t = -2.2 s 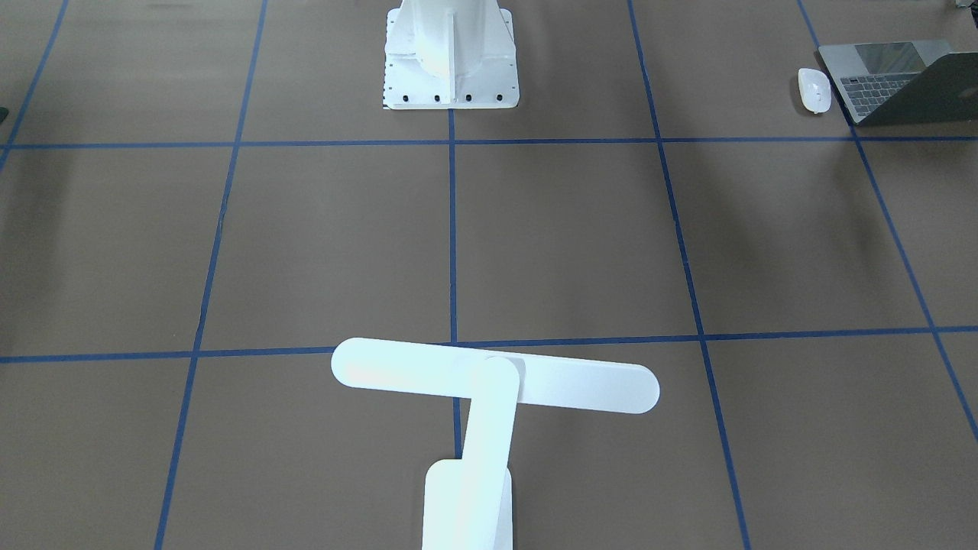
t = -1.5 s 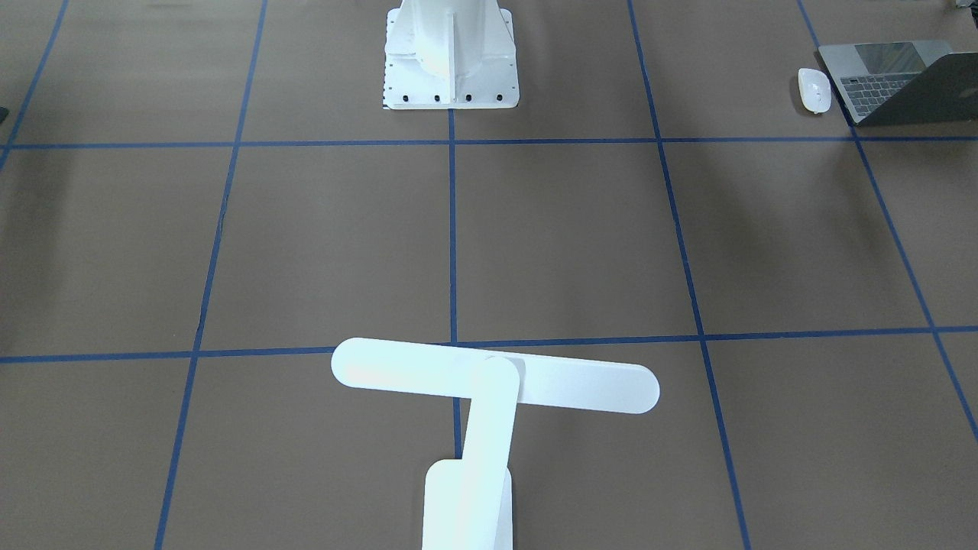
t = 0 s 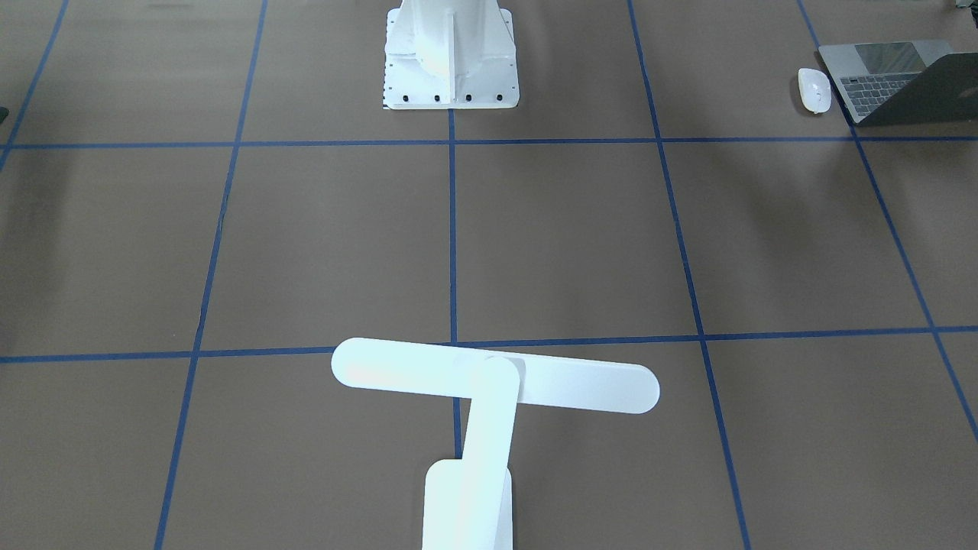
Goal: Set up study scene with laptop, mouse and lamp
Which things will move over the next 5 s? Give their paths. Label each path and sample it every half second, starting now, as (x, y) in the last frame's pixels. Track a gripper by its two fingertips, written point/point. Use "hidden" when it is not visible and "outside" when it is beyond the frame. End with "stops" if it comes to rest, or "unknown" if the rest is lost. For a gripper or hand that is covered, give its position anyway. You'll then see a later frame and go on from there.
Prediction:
grey laptop: (911, 84) (911, 84) (913, 85) (918, 88) (923, 90) (939, 106) (939, 153) (854, 196) (736, 223) (602, 234) (469, 245)
robot's left gripper: outside outside outside outside outside outside outside (952, 176)/(954, 179) (692, 173)/(693, 176) (505, 178)/(504, 181) (433, 210)/(432, 213)

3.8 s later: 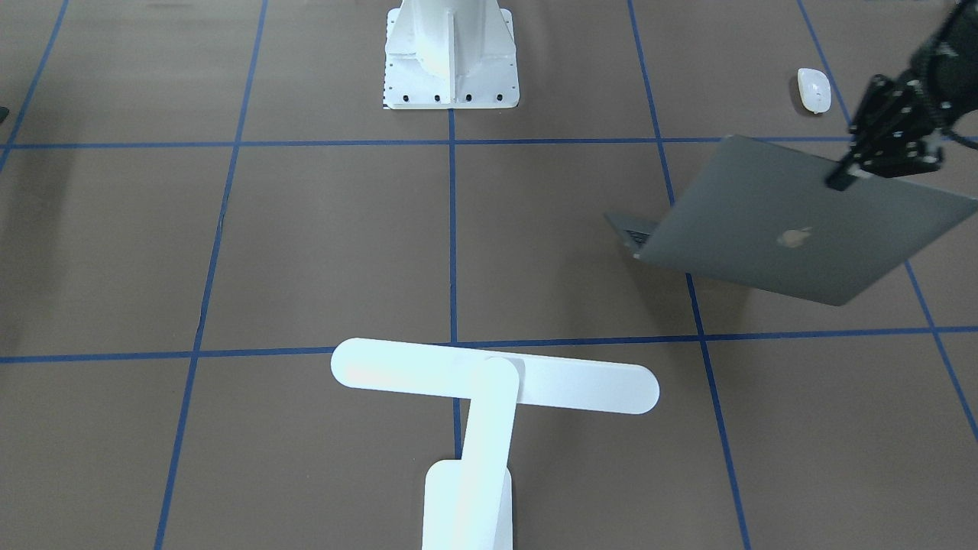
grey laptop: (795, 218) (661, 229) (527, 240) (438, 262) (452, 302) (465, 313) stops
robot's left gripper: (807, 184)/(808, 187) (581, 172)/(581, 176) (458, 188)/(457, 191) (418, 242)/(417, 245) (438, 307)/(438, 310) (454, 330)/(453, 334) (459, 336)/(459, 340) (464, 340)/(464, 346) (483, 324)/(483, 357) (553, 259)/(551, 320) (668, 184)/(648, 228)

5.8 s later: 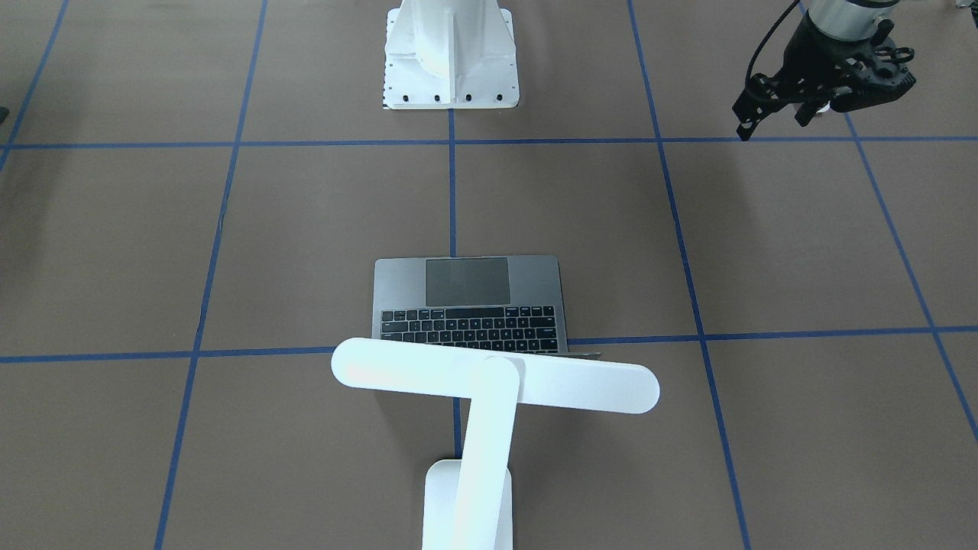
robot's left gripper: (798, 126)/(743, 139) (828, 122)/(769, 124) (912, 138)/(850, 129) outside/(934, 135) outside/(938, 130) outside/(926, 119) (973, 121)/(921, 108) (966, 120)/(916, 105) (965, 114)/(914, 99) stops

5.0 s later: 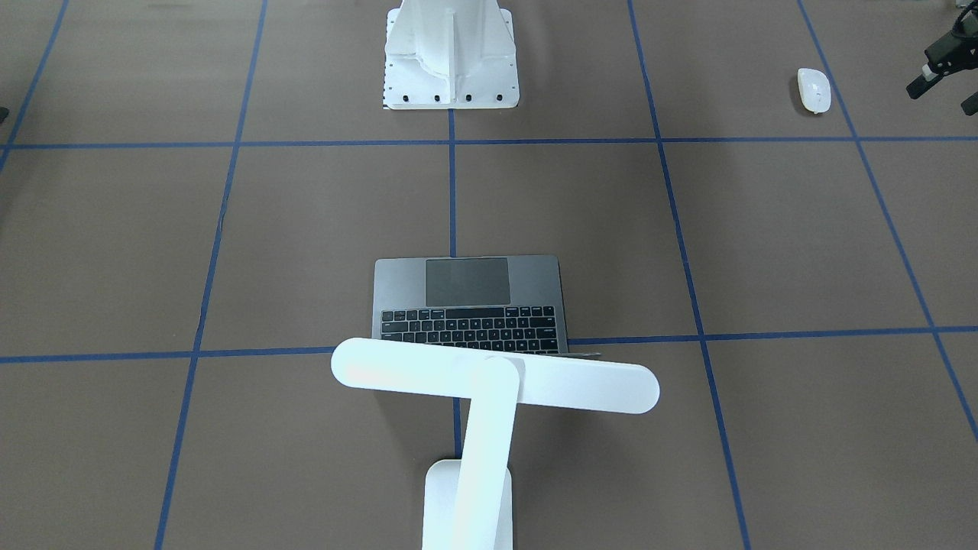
black mouse pad: (3, 115) (3, 115) (3, 115) (3, 115) (3, 115) (3, 115) (3, 114) (3, 113) (2, 124) (3, 149) (7, 173)
robot's left gripper: (964, 111)/(913, 95) (963, 107)/(912, 91) (965, 104)/(913, 87) (967, 96)/(914, 79) (968, 92)/(915, 75) stops

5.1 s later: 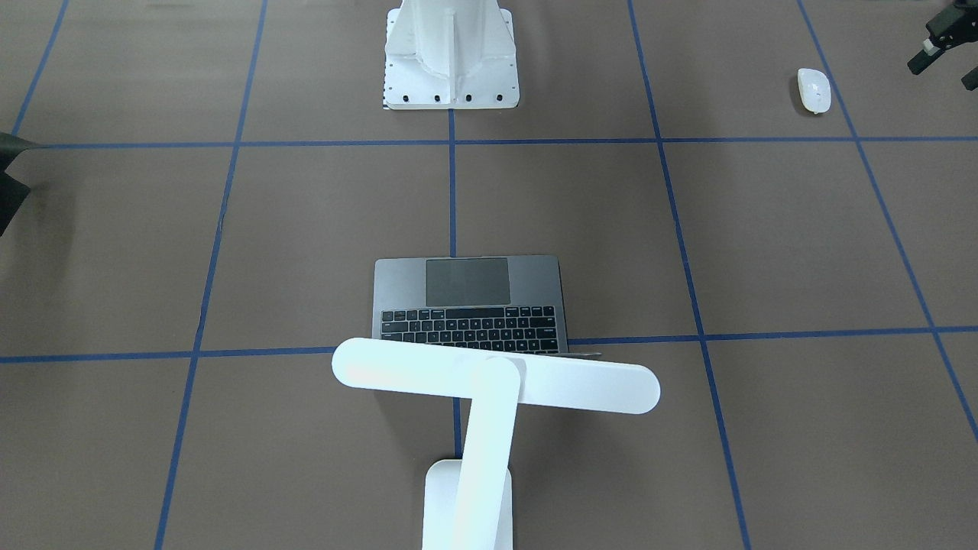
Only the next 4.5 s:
black mouse pad: (8, 179) (80, 206) (152, 233) (222, 260) (246, 270) (270, 279) (286, 286) stops
robot's right gripper: outside (40, 197)/(40, 197) (144, 224)/(144, 224) (221, 257)/(221, 257) (272, 277)/(272, 277) (302, 290)/(291, 304) (286, 325)/(275, 344) (205, 338)/(194, 351) (130, 310)/(111, 310) (30, 268)/outside

